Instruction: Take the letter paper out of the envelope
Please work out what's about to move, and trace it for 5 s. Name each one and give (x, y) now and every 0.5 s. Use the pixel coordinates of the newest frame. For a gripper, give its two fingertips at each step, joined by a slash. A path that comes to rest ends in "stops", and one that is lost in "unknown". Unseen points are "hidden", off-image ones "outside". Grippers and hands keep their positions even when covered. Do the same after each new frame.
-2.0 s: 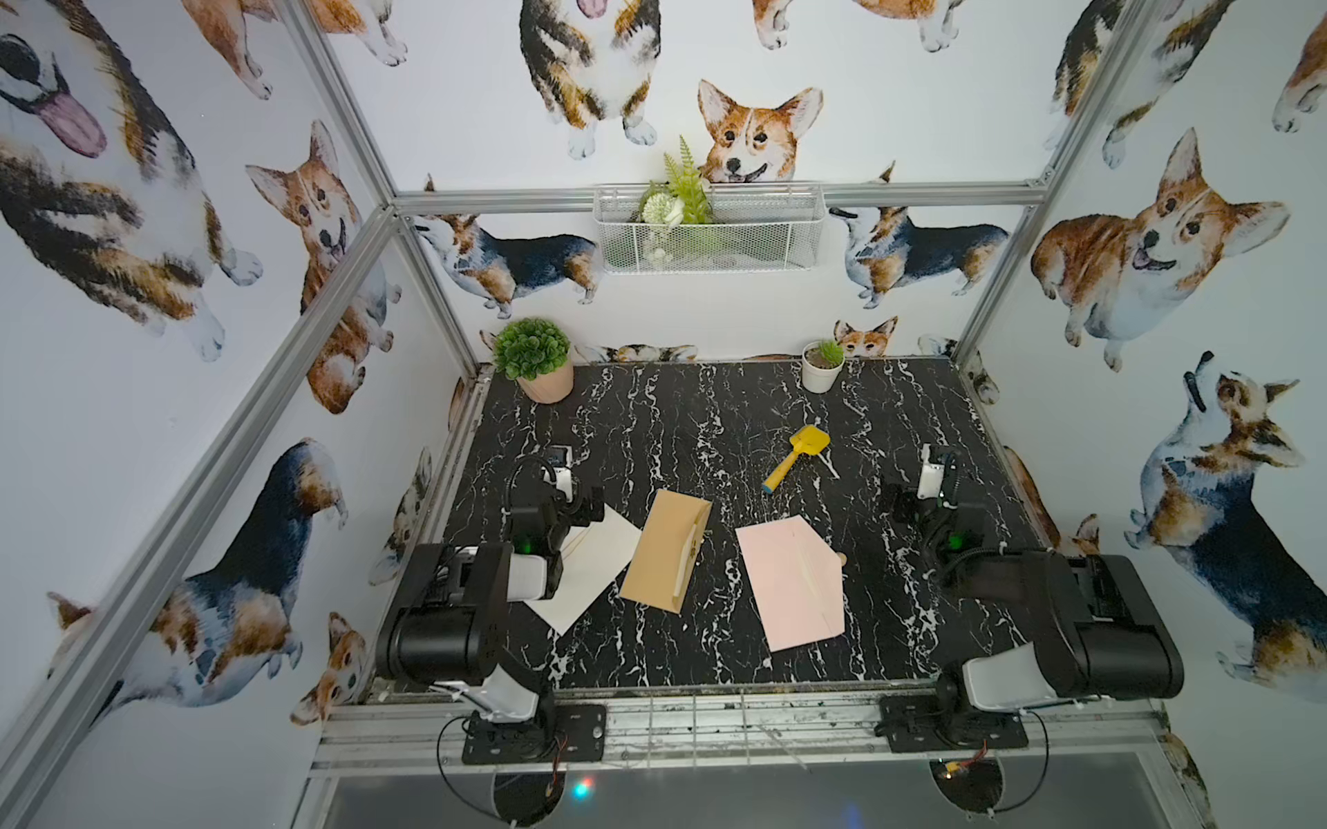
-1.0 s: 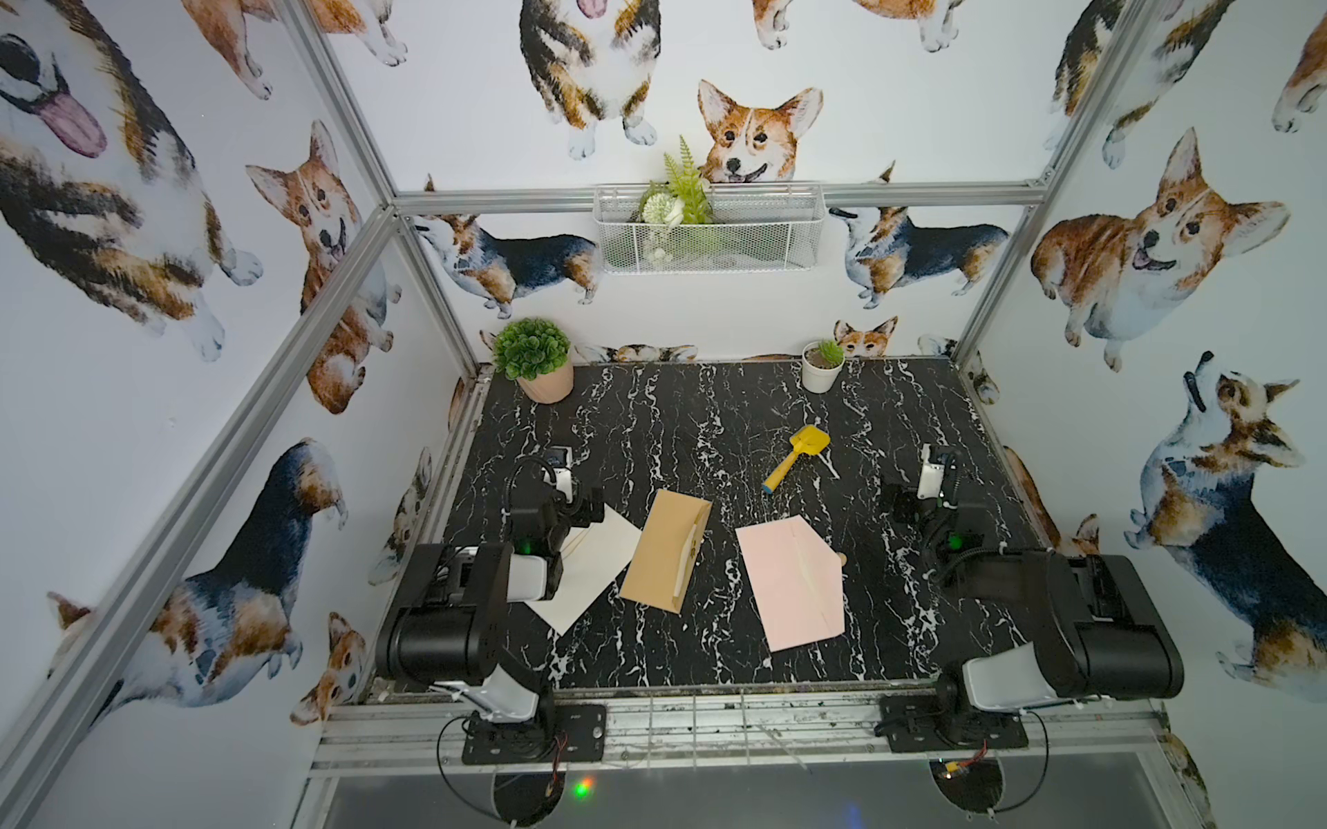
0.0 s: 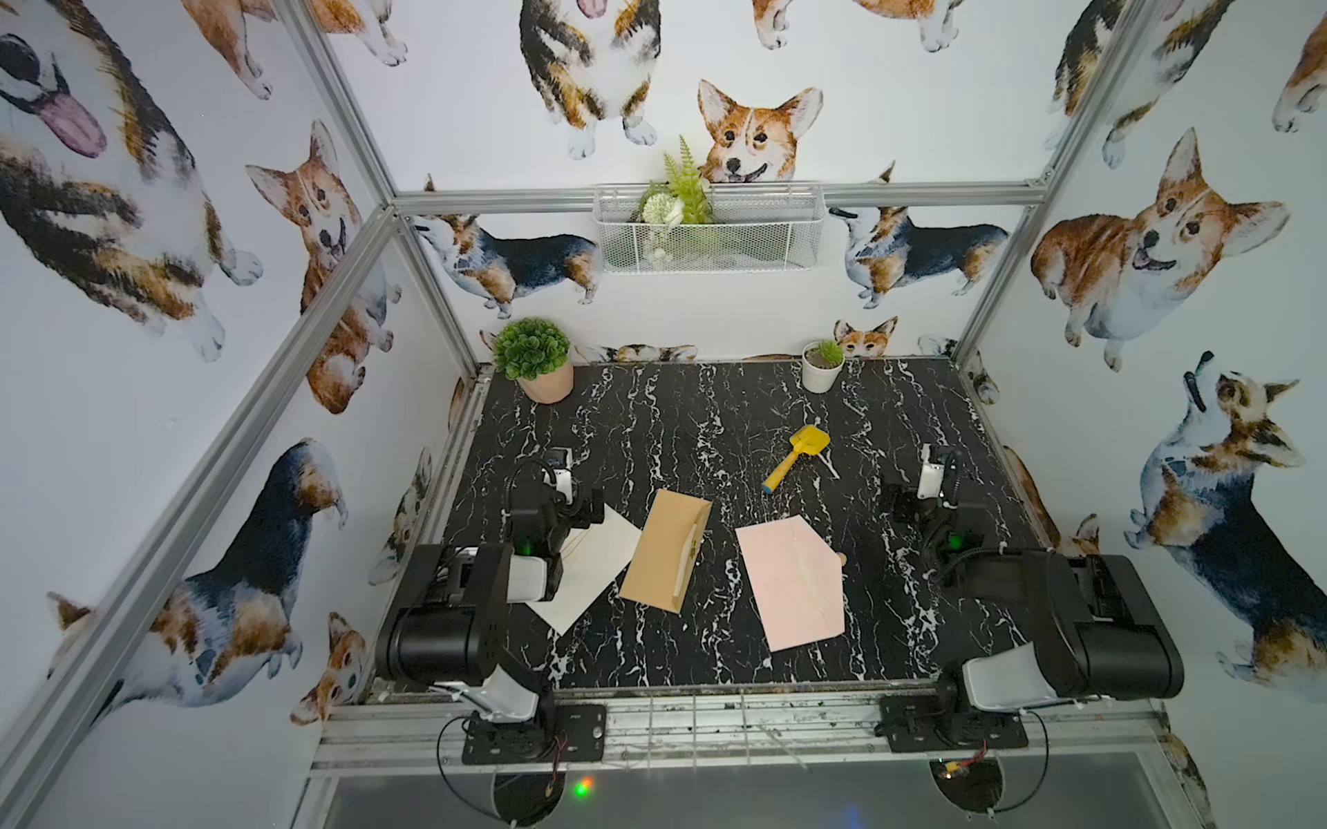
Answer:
robot's left gripper: (552, 478)/(600, 482) (552, 478)/(600, 482) (552, 479)/(600, 482) (552, 479)/(600, 483) (560, 478)/(606, 485) (614, 451)/(666, 471) (651, 474)/(698, 499) (640, 474)/(689, 492) (623, 481)/(675, 494) stops
robot's right gripper: (881, 475)/(930, 478) (881, 475)/(929, 478) (879, 478)/(928, 481) (879, 478)/(928, 481) (879, 483)/(928, 485) (878, 475)/(929, 475) (872, 478)/(922, 476) (872, 478)/(922, 476) (876, 478)/(919, 476) (828, 473)/(861, 461) (740, 531)/(766, 509)

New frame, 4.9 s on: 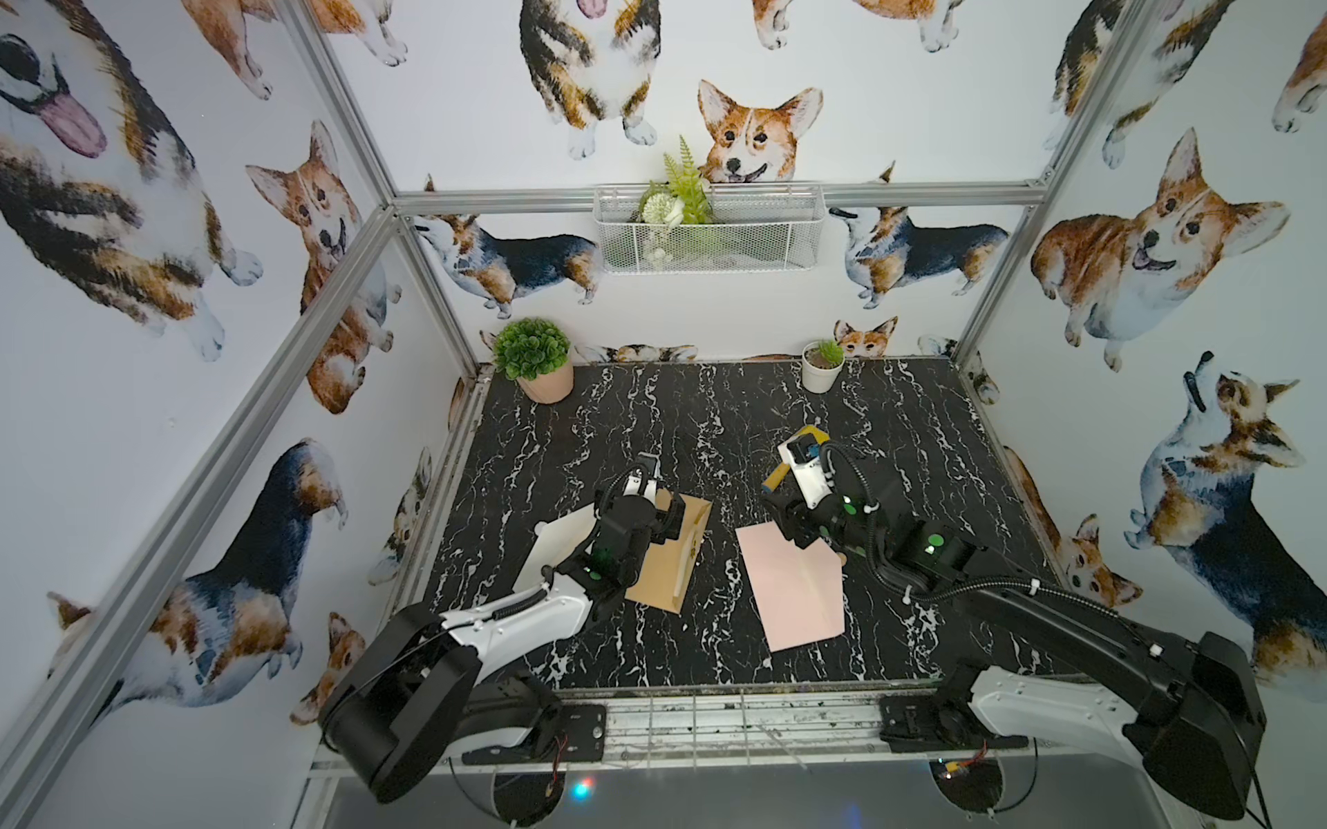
brown envelope: (666, 549) (666, 549) (666, 549) (667, 550) (671, 555) (687, 539) (703, 521) (718, 503) stops
cream letter paper: (668, 555) hidden hidden hidden (674, 560) (688, 545) (703, 530) (718, 515) stops
robot's left gripper: (622, 479)/(674, 489) (577, 485)/(630, 480) (579, 491)/(630, 484) (583, 490)/(634, 483) (583, 490)/(635, 484) (603, 494)/(653, 495) (658, 486)/(698, 505) (672, 480)/(708, 508) (674, 478)/(710, 510) (680, 482)/(707, 506) (688, 491)/(698, 500)
robot's right gripper: (761, 495)/(784, 478) (702, 587)/(739, 560) (673, 589)/(715, 566) (673, 578)/(707, 562) (704, 567)/(705, 567) (753, 528)/(753, 528) (776, 525)/(776, 525) (757, 532)/(757, 531) stops

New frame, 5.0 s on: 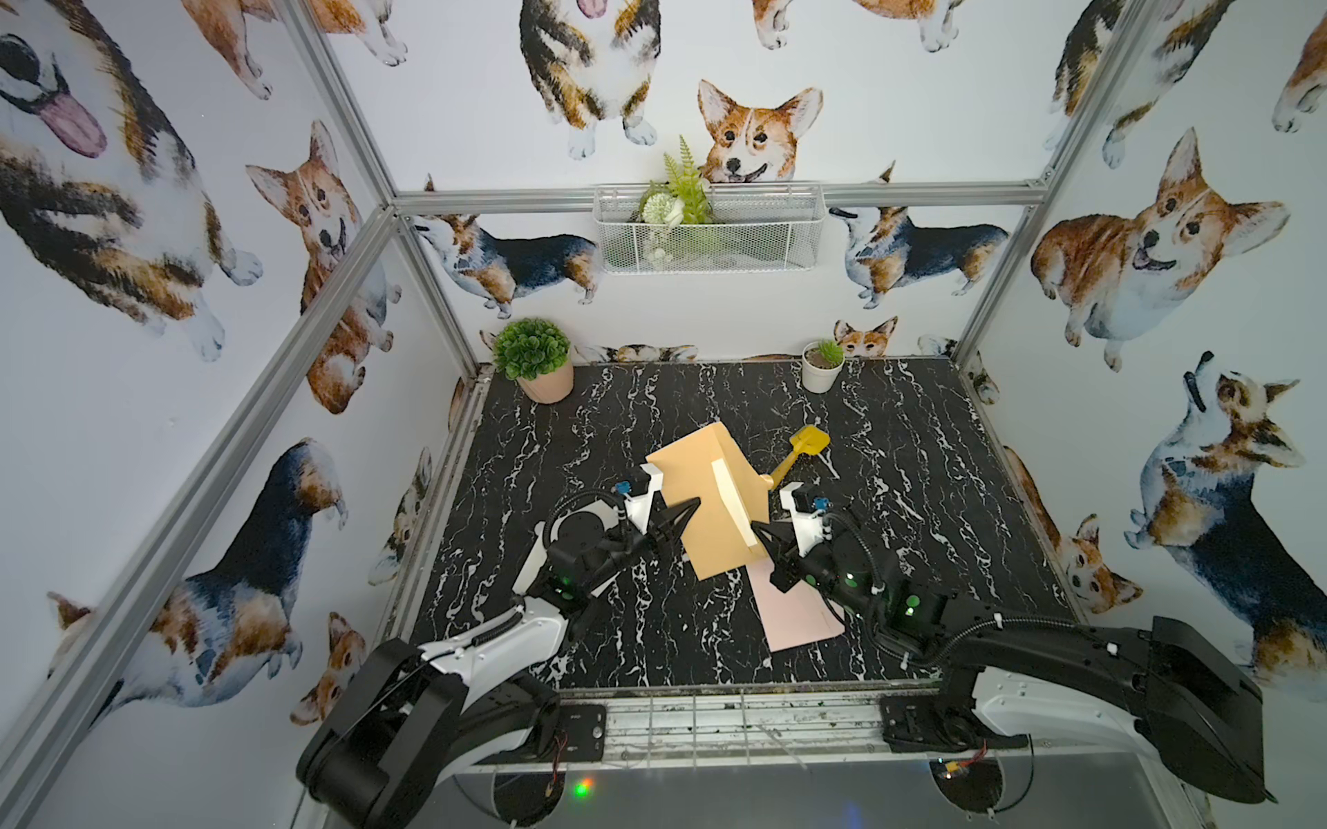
robot's left gripper: (688, 492)/(698, 500) (694, 498)/(695, 498) (697, 501)/(697, 502) (688, 497)/(688, 498) (699, 503)/(699, 503) (707, 509)/(707, 509) stops
robot's right gripper: (752, 524)/(753, 524) (754, 525)/(754, 525) (762, 527)/(762, 527) (779, 527)/(785, 524) (740, 524)/(754, 515) (732, 506)/(743, 498) (737, 507)/(745, 501) (735, 503)/(742, 496) stops

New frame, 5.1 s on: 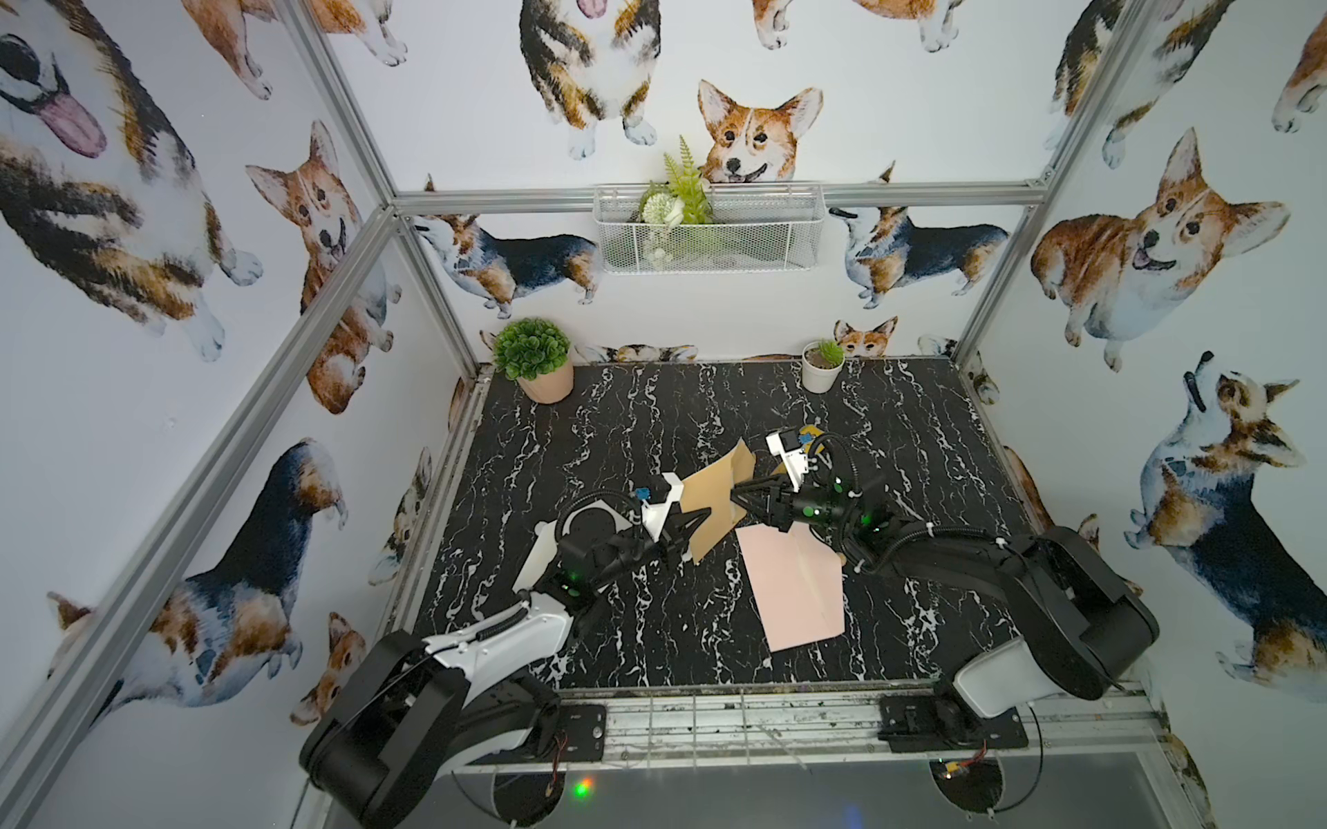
brown envelope: (717, 499) (721, 499) (723, 499) (724, 499) (725, 500) (730, 501) (736, 504) (740, 506) (745, 507) stops
cream letter paper: (717, 506) (719, 506) (721, 506) (723, 506) (727, 509) (730, 512) (736, 518) (740, 520) (745, 521) (751, 524) (757, 526)
robot's right gripper: (730, 496)/(735, 491) (730, 499)/(734, 494) (738, 505)/(743, 496) (744, 498)/(751, 488) (740, 493)/(746, 484) (740, 501)/(745, 488) (744, 505)/(746, 500) (747, 507)/(747, 507) (754, 504)/(754, 503) (761, 506)/(761, 506) (769, 511)/(769, 511)

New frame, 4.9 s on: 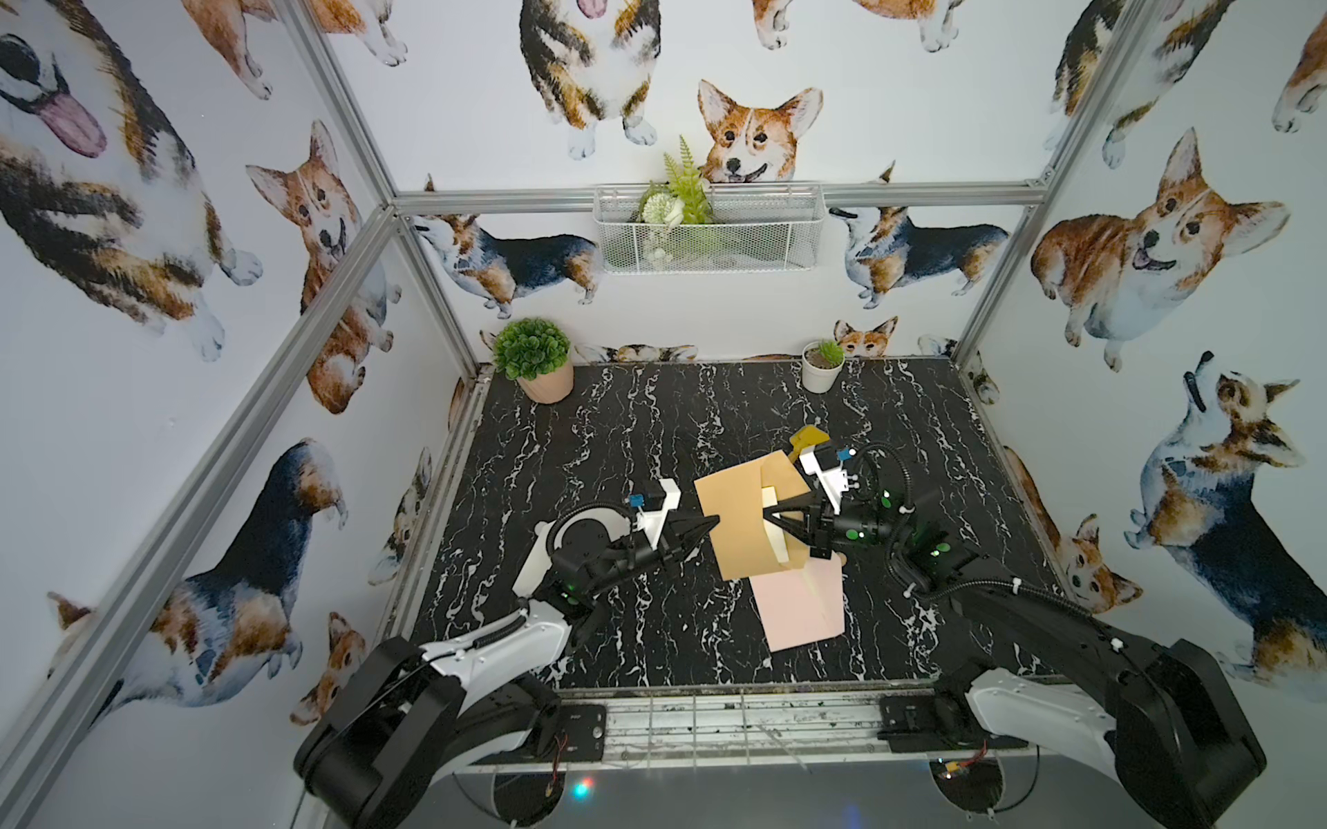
brown envelope: (755, 514) (735, 498) (692, 463) (669, 431) (662, 433) stops
cream letter paper: (755, 528) (768, 514) (790, 524) (781, 562) (756, 579) (734, 579) (708, 573) stops
robot's left gripper: (713, 515)/(714, 515) (699, 503)/(699, 504) (666, 475)/(666, 475) (653, 439)/(653, 439) (631, 429)/(634, 428) (617, 441)/(637, 434) (663, 476)/(682, 474) (692, 498)/(708, 501) stops
robot's right gripper: (767, 510)/(767, 510) (785, 499)/(785, 499) (806, 509)/(806, 509) (810, 536)/(810, 536) (768, 563)/(768, 563) (740, 557)/(740, 557) (715, 549)/(715, 549) (717, 549)/(719, 548) (712, 552)/(720, 548) (730, 534)/(753, 526) (815, 566)/(839, 563)

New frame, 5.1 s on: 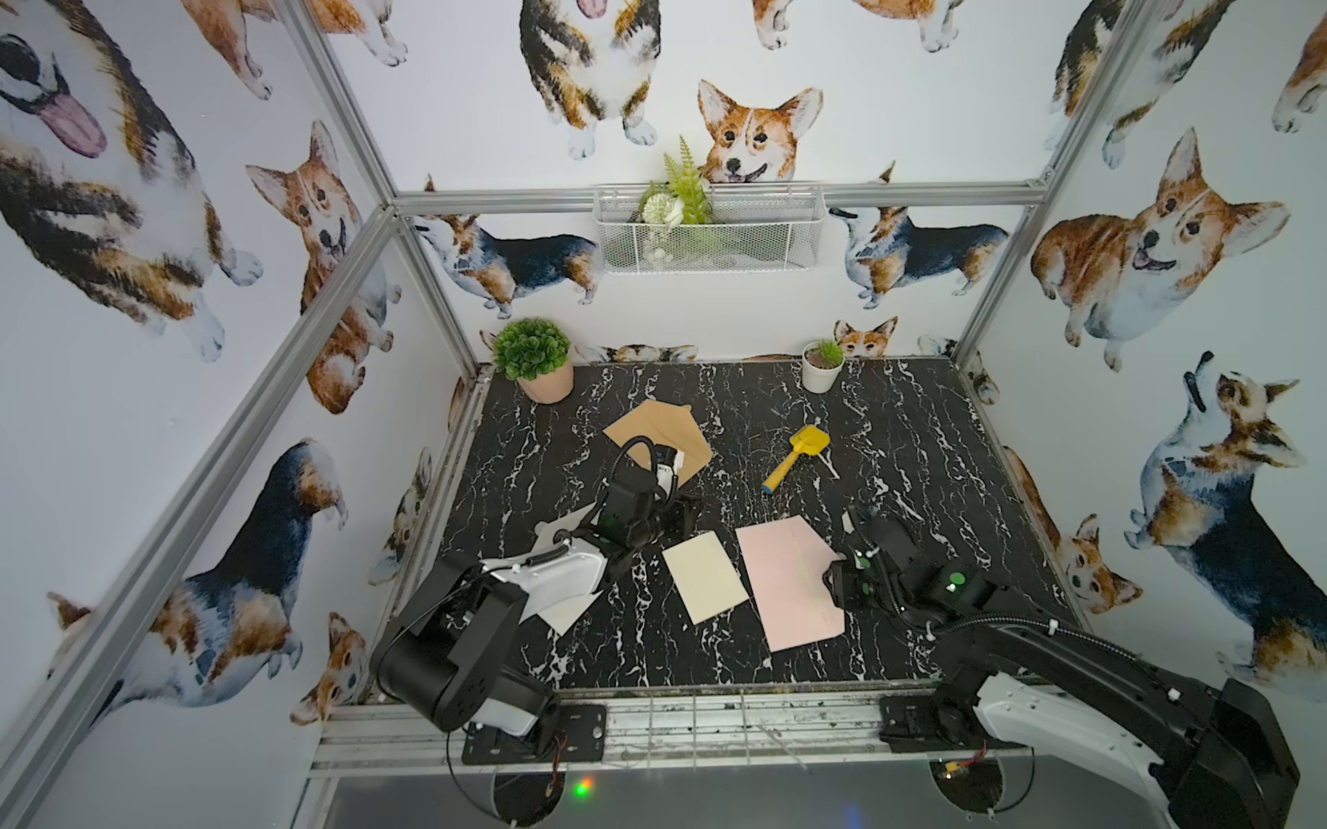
pink envelope: (794, 582) (791, 582) (793, 572) (828, 540) (861, 509) (874, 496) stops
robot's left gripper: (686, 496)/(704, 500) (686, 496)/(705, 501) (686, 497)/(705, 502) (686, 496)/(706, 501) (687, 496)/(706, 501) (687, 495)/(706, 500) (691, 490)/(711, 495) (671, 534)/(689, 536) (649, 578)/(666, 579) (660, 595)/(672, 596) (687, 583)/(696, 585)
robot's right gripper: (822, 577)/(848, 575) (817, 595)/(841, 595) (817, 585)/(817, 585) (860, 536)/(861, 536) (884, 520)/(884, 520) (907, 508)/(907, 508) (876, 496)/(890, 504) (765, 547)/(786, 547) (721, 560)/(740, 558) (710, 565)/(728, 562) (708, 569)/(724, 567)

